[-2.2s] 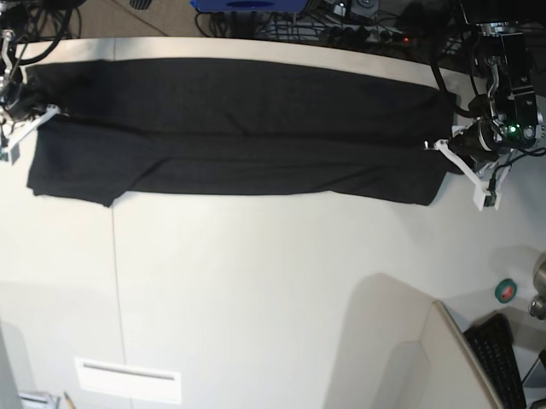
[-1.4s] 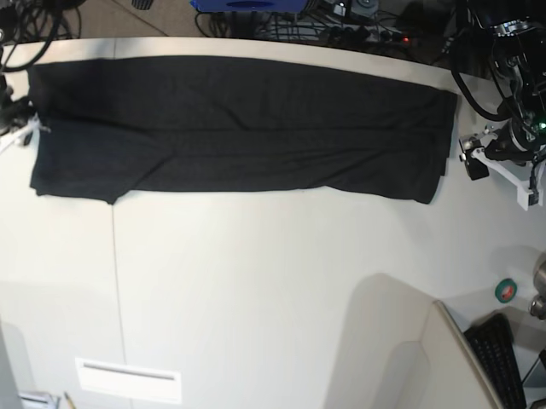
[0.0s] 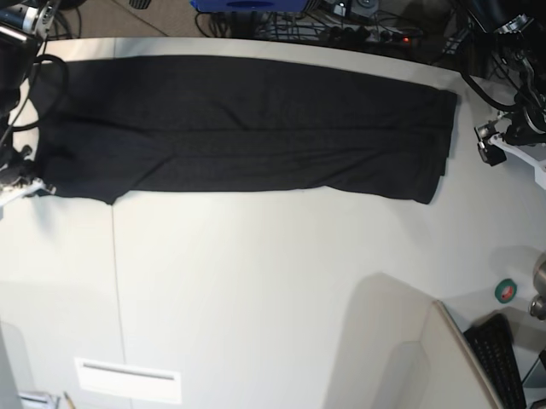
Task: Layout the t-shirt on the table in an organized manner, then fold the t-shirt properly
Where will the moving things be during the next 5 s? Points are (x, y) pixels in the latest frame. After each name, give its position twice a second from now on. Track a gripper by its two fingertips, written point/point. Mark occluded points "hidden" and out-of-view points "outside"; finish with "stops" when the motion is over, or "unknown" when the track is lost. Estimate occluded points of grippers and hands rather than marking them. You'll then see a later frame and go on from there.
black t-shirt with colorful print: (238, 129) (239, 128) (240, 128) (241, 128) (241, 128) (222, 159) (212, 173) (210, 175) (211, 174) (218, 172) (240, 169)
robot's left gripper: (520, 145)/(484, 158) (519, 145)/(483, 159) (519, 146)/(483, 159) (500, 156)/(461, 166) (416, 179)/(416, 179) (377, 184)/(377, 184) (377, 214)/(377, 214) (448, 202)/(403, 208) (418, 202)/(385, 209) (413, 198)/(411, 199) (428, 176)/(426, 176)
robot's right gripper: (31, 196)/(30, 196) (25, 187)/(24, 186) (48, 143)/(47, 143) (71, 108)/(70, 107) (58, 140)/(58, 140) (66, 150)/(66, 150) (37, 176)/(37, 175) (35, 202)/(35, 202) (36, 197)/(35, 197) stops

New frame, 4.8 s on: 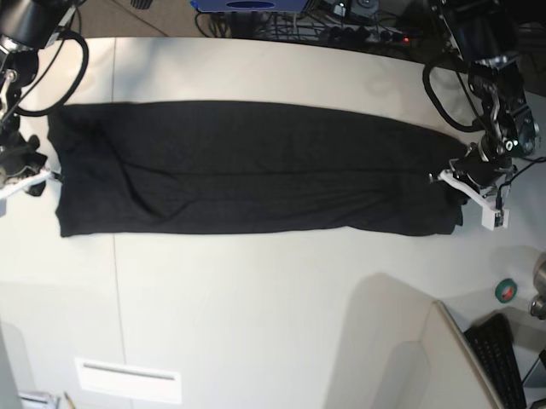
black t-shirt with colorful print: (252, 170) (223, 168) (208, 168) (203, 167) stops
robot's left gripper: (450, 202)/(448, 202) (365, 182)/(362, 181) (286, 192)/(283, 191) (267, 190)/(265, 189) (246, 187)/(244, 185) (240, 197)/(238, 196) (234, 193)/(231, 192) (227, 203)/(183, 179) (256, 195)/(256, 195) (263, 168)/(263, 168) (227, 135)/(227, 135)

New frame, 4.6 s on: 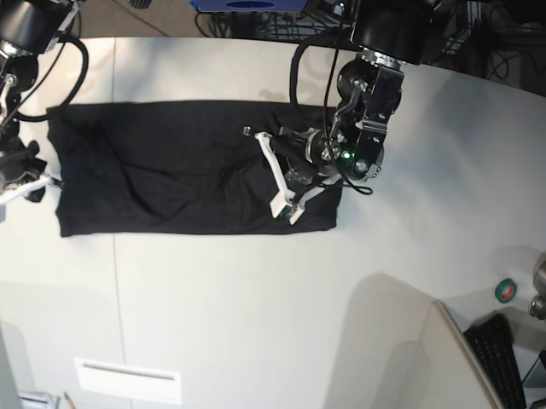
robot's left gripper: (264, 162)/(264, 162) (214, 129)/(214, 129) (333, 187)/(333, 187) (404, 182)/(404, 182) (393, 178)/(392, 178) (354, 187)/(354, 187) (332, 198)/(332, 198) (331, 197)/(331, 197) (334, 197)/(334, 197) (299, 192)/(299, 192) (267, 192)/(267, 192)
robot's right gripper: (35, 203)/(35, 203) (35, 203)/(35, 203) (43, 198)/(41, 196) (51, 201)/(30, 190) (68, 192)/(49, 181) (81, 182)/(62, 172) (89, 184)/(70, 173) (103, 182)/(84, 175) (97, 176)/(95, 175) (74, 180)/(71, 179) (125, 211)/(121, 211)

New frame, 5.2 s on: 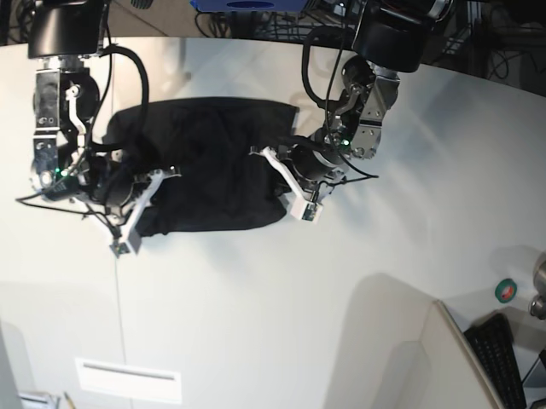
black t-shirt with colorful print: (204, 165) (218, 164) (222, 164) (224, 164) (224, 164) (224, 164) (224, 164) (224, 164) (228, 164) stops
robot's left gripper: (269, 192)/(269, 192) (274, 190)/(274, 190) (274, 190)/(274, 190) (297, 186)/(297, 186) (389, 172)/(389, 172) (427, 170)/(427, 170) (474, 157)/(474, 157) stops
robot's right gripper: (156, 204)/(152, 205) (213, 194)/(209, 195) (245, 201)/(240, 202) (244, 196)/(240, 196) (271, 181)/(239, 184) (321, 158)/(287, 171) (204, 224)/(204, 224) (224, 175)/(224, 175) (296, 242)/(296, 242) (207, 186)/(207, 186) (251, 150)/(251, 150)

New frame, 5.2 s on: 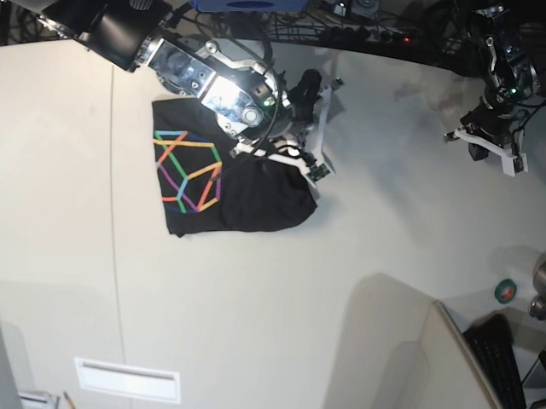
black t-shirt with colorful print: (233, 163) (233, 163) (235, 162) (235, 162) (235, 162) (245, 159) (260, 154) (260, 154) (260, 156) (259, 159) (258, 163)
robot's left gripper: (473, 160)/(473, 160) (474, 160)/(474, 160) (474, 158)/(474, 158) (474, 159)/(474, 159) (475, 158)/(474, 158) (474, 158)/(474, 158) (472, 159)/(472, 159) (316, 163)/(316, 163) (325, 134)/(324, 134) (348, 158)/(348, 158) (308, 121)/(308, 121)
robot's right gripper: (303, 134)/(303, 134) (246, 154)/(246, 154) (319, 154)/(319, 154) (282, 211)/(282, 211) (276, 200)/(276, 200) (284, 137)/(284, 137) (324, 156)/(324, 156) (201, 109)/(201, 109) (189, 110)/(189, 110) (147, 138)/(146, 138) (198, 123)/(198, 123)

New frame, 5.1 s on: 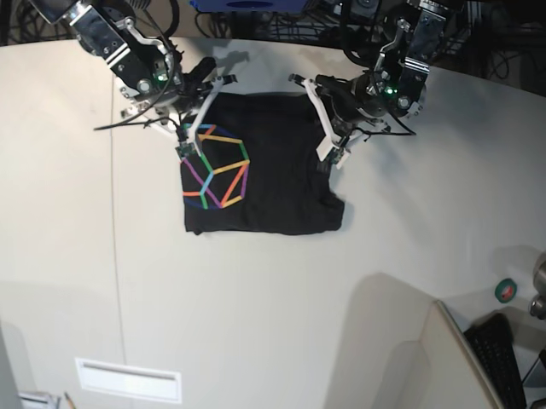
black t-shirt with colorful print: (258, 164) (264, 167) (264, 164) (264, 164) (264, 164) (264, 164) (272, 159) (257, 157) (235, 154) stops
robot's left gripper: (309, 119)/(309, 119) (320, 135)/(319, 135) (367, 202)/(367, 202) (359, 172)/(314, 173) (341, 170)/(298, 172) (314, 171)/(300, 172) (310, 189)/(306, 186) (235, 195)/(234, 189) (223, 198)/(223, 192) (222, 251)/(218, 194) (311, 208)/(311, 208)
robot's right gripper: (192, 119)/(192, 119) (186, 127)/(186, 127) (120, 192)/(120, 192) (129, 190)/(129, 190) (126, 179)/(126, 179) (125, 180)/(125, 180) (101, 190)/(101, 190) (101, 185)/(101, 185) (102, 183)/(102, 183) (102, 183)/(102, 183) (155, 160)/(155, 160)

